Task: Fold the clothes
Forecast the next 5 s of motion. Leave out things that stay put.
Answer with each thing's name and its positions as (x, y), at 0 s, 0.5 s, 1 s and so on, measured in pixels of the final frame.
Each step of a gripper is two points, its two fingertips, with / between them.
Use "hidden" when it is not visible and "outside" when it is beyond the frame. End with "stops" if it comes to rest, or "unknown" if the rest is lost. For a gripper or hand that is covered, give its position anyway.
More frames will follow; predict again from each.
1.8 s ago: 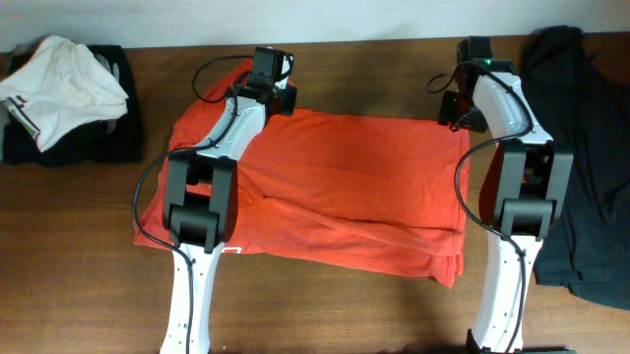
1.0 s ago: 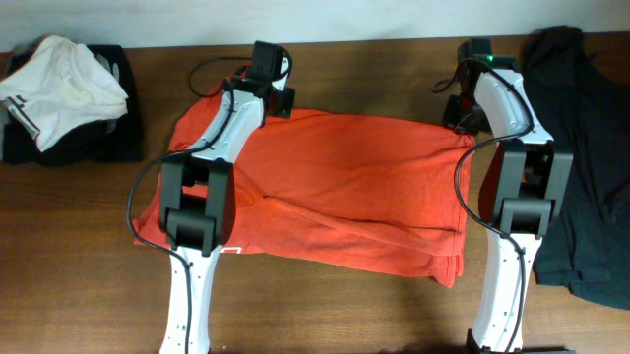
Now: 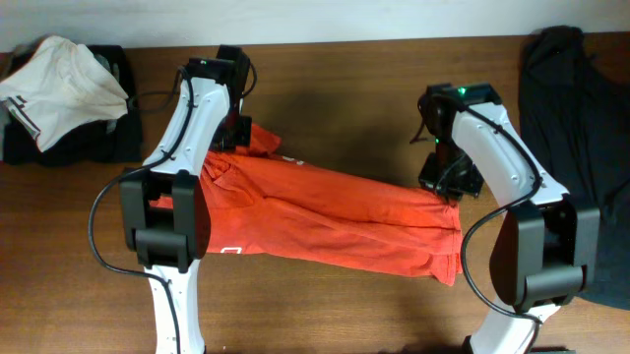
robot's left gripper: (225, 151)/(225, 151) (218, 196)/(246, 198) (245, 150)/(285, 156) (241, 157)/(265, 163) (249, 163)/(273, 169) (242, 158)/(264, 167) (248, 159)/(248, 159) (190, 184)/(190, 184) (178, 206)/(189, 206) (239, 195)/(246, 194) (190, 209)/(201, 208)
robot's right gripper: (451, 203)/(451, 203) (454, 221)/(477, 230) (444, 216)/(489, 232) (443, 216)/(489, 231) (443, 215)/(489, 230) (443, 215)/(489, 230) (444, 211)/(484, 225) (443, 220)/(472, 231) (445, 223)/(473, 233) (434, 215)/(457, 223) (421, 242)/(430, 245)

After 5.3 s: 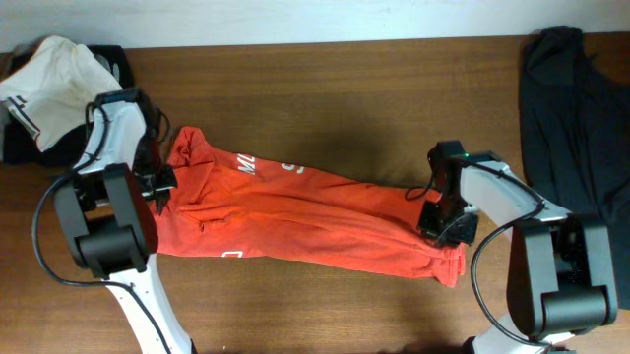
red t-shirt with white lettering: (299, 211) (304, 215) (305, 215) (321, 219) (322, 218) (313, 216) stops
robot's left gripper: (150, 220)/(161, 217) (183, 168)/(233, 164) (183, 168)/(233, 164) (183, 168)/(233, 164) (188, 171)/(237, 166) (192, 176)/(240, 170) (192, 176)/(240, 171) (192, 177)/(240, 172) (191, 177)/(240, 172) (187, 178)/(233, 173) (211, 195)/(235, 182)
robot's right gripper: (434, 245)/(440, 247) (458, 222)/(491, 239) (441, 243)/(471, 261) (467, 251)/(468, 251) (478, 223)/(478, 223) (376, 214)/(377, 214) (340, 215)/(341, 215) (356, 192)/(388, 196) (337, 196)/(338, 196) (357, 156)/(399, 167) (372, 169)/(416, 176)

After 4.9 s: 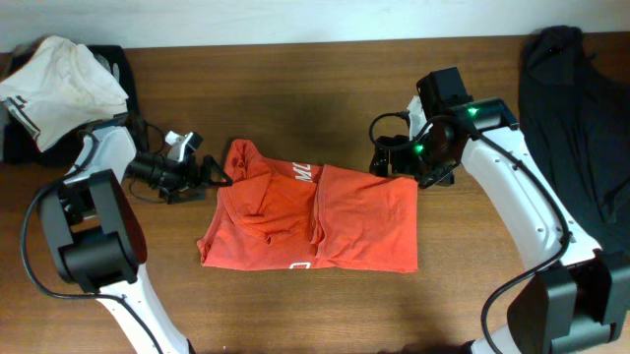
red t-shirt with white lettering: (309, 214) (311, 217) (313, 216) (317, 217) (320, 217) (321, 216) (321, 215) (324, 226) (330, 240) (332, 238) (326, 212)
robot's left gripper: (205, 195)/(232, 183) (245, 210)/(245, 210) (300, 193)/(300, 193) (313, 196)/(344, 202) (302, 190)/(327, 192) (361, 205)/(394, 220) (249, 206)/(287, 208) (334, 245)/(334, 245) (248, 183)/(282, 182) (252, 198)/(289, 199) (302, 233)/(317, 235)
robot's right gripper: (372, 169)/(416, 176) (372, 177)/(415, 183) (338, 217)/(362, 221) (408, 161)/(441, 175) (394, 156)/(432, 166) (436, 150)/(475, 164) (436, 152)/(475, 166) (436, 152)/(475, 166) (402, 195)/(421, 198) (388, 193)/(413, 195) (397, 158)/(447, 159)

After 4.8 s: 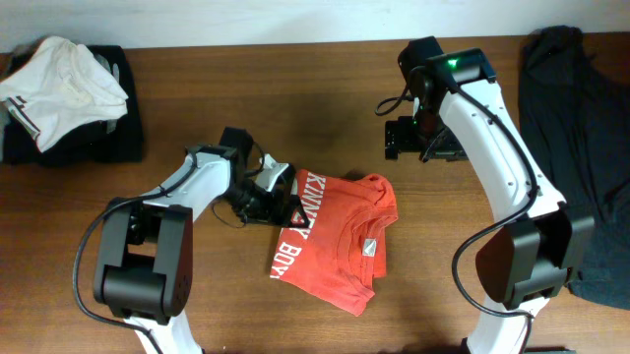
red t-shirt with white lettering: (335, 238) (313, 174) (168, 117) (79, 84) (74, 89) (70, 94) stops
robot's left gripper: (276, 221)/(307, 225) (288, 175)/(290, 175) (111, 83)/(115, 83) (18, 115)/(34, 112) (48, 76)/(83, 55) (218, 99)/(264, 95) (217, 100)/(264, 95) (217, 100)/(263, 95) (217, 100)/(263, 95) (217, 100)/(263, 95) (168, 205)/(224, 210)
robot's right gripper: (397, 158)/(447, 159) (399, 163)/(449, 164) (403, 175)/(455, 175) (406, 181)/(458, 182) (426, 186)/(488, 189) (508, 277)/(572, 283) (569, 316)/outside (509, 197)/(539, 215) (502, 202)/(525, 224) (497, 204)/(520, 227) (496, 204)/(520, 227)

